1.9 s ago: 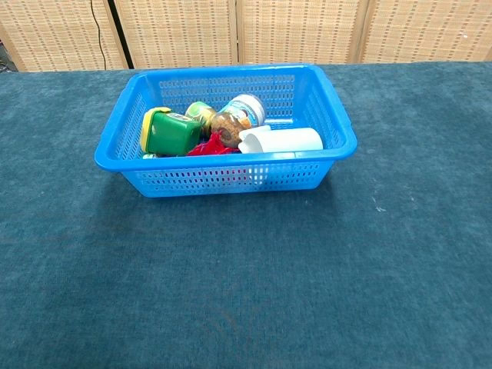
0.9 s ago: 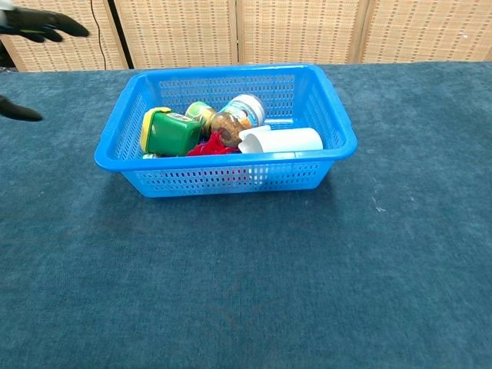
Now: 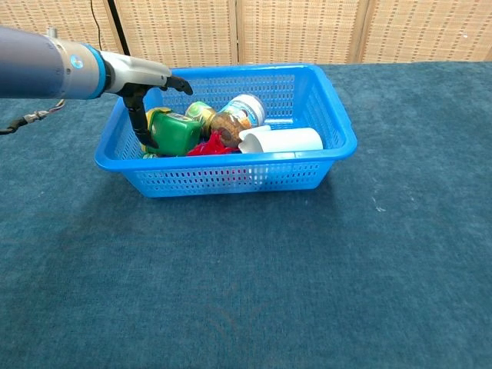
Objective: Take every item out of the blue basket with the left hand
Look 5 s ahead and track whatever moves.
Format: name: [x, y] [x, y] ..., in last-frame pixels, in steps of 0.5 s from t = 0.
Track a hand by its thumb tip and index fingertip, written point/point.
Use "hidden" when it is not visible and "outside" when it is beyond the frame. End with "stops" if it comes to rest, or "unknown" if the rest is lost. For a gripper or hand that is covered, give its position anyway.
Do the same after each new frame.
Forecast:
green box with yellow lid: [170, 133] [170, 135] [178, 123] [144, 54] [76, 39] [42, 111] [62, 118] stops
colourful feather shuttlecock: [200, 157] [200, 157] [202, 151] stops
small green and gold jar: [202, 118] [201, 120] [209, 117] [205, 122] [200, 130] [195, 139] [198, 135] stops
five-fingered robot hand: [157, 147]/[191, 93] [163, 159]/[202, 105] [178, 146]/[204, 107] [142, 82]/[172, 31] [77, 64]/[102, 13] [48, 130]/[62, 75] [81, 111]/[105, 18] [146, 118]/[191, 31] [194, 135]/[238, 65] [221, 141]/[265, 84] [232, 135]/[270, 88]

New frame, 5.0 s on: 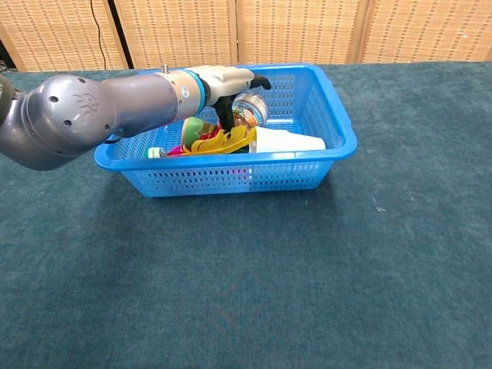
peanut butter jar with blue label: [244, 118] [248, 114] [221, 61] [134, 61] [65, 102] [73, 140] [77, 147] stops
pale blue mug: [288, 149] [288, 148] [287, 148] [287, 148] [287, 148] [287, 148] [287, 148] [287, 148] [288, 147] [292, 146] [287, 121]
blue plastic basket: [226, 130] [227, 129] [227, 129] [227, 129] [227, 129] [227, 129] [227, 129] [227, 129] [228, 129] [236, 131] [236, 131]
five-fingered robot hand: [232, 135]/[270, 88] [240, 133]/[269, 97] [217, 82]/[243, 35] [132, 82]/[157, 33] [61, 123]/[89, 76] [50, 141]/[92, 70] [119, 106]/[167, 24] [226, 135]/[272, 67] [253, 157]/[298, 97] [268, 165]/[309, 120] [266, 147]/[299, 97]

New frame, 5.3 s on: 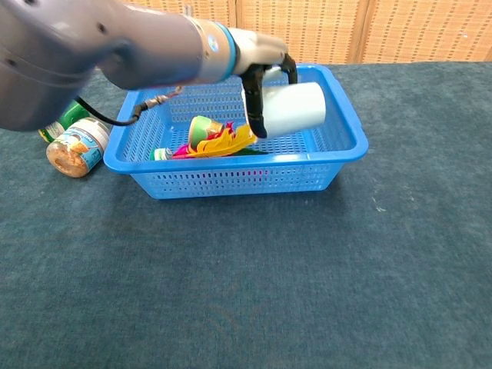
pale blue mug: [284, 106] [176, 41] [45, 59] [7, 88] [19, 177] [10, 177] [12, 176] hidden [12, 176] stops
colourful feather shuttlecock: [207, 145] [176, 112] [156, 119] [155, 118] [155, 118] [155, 118] [158, 118] [168, 116] [160, 94] [98, 77] [5, 73]
small green and gold jar: [206, 132] [206, 135] [204, 142] [204, 149] [204, 155] [205, 161] [205, 165] stops
five-fingered robot hand: [264, 137]/[294, 83] [152, 77]/[187, 9] [35, 98]/[75, 18] outside [3, 177]/[37, 98] [41, 129]/[66, 34] [148, 119]/[156, 38] [170, 117]/[183, 70] [166, 91]/[189, 79] [102, 69]/[131, 64] [0, 50]/[35, 38]

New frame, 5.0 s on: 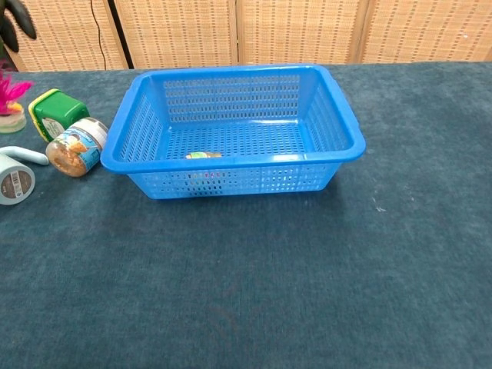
colourful feather shuttlecock: [5, 73] [5, 170] [6, 198] stops
small green and gold jar: [204, 165] [204, 165] [204, 165] [204, 165] [204, 165] [205, 167] [207, 167] [213, 164] [221, 157] [223, 126] [204, 78]
five-fingered robot hand: [0, 50]/[35, 38] [0, 146]/[34, 93] [0, 101]/[26, 21] [95, 115]/[126, 43] [190, 150]/[232, 93] [192, 168]/[242, 123] [196, 173]/[247, 128] [199, 178]/[241, 144] [205, 172]/[234, 150] [207, 145]/[235, 115] [191, 101]/[221, 62]

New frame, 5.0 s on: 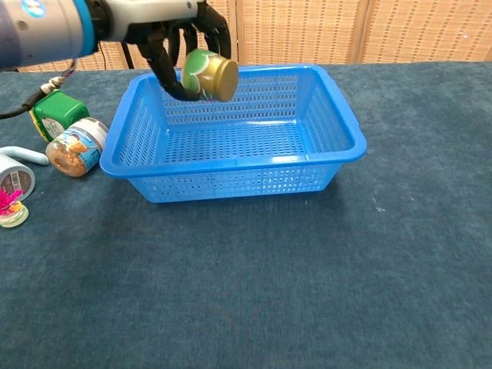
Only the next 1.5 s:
small green and gold jar: [210, 75] [118, 122] [92, 206] [135, 225]
five-fingered robot hand: [198, 98]/[226, 58] [100, 150]/[145, 105] [60, 227]/[116, 168] [30, 226]/[91, 132]

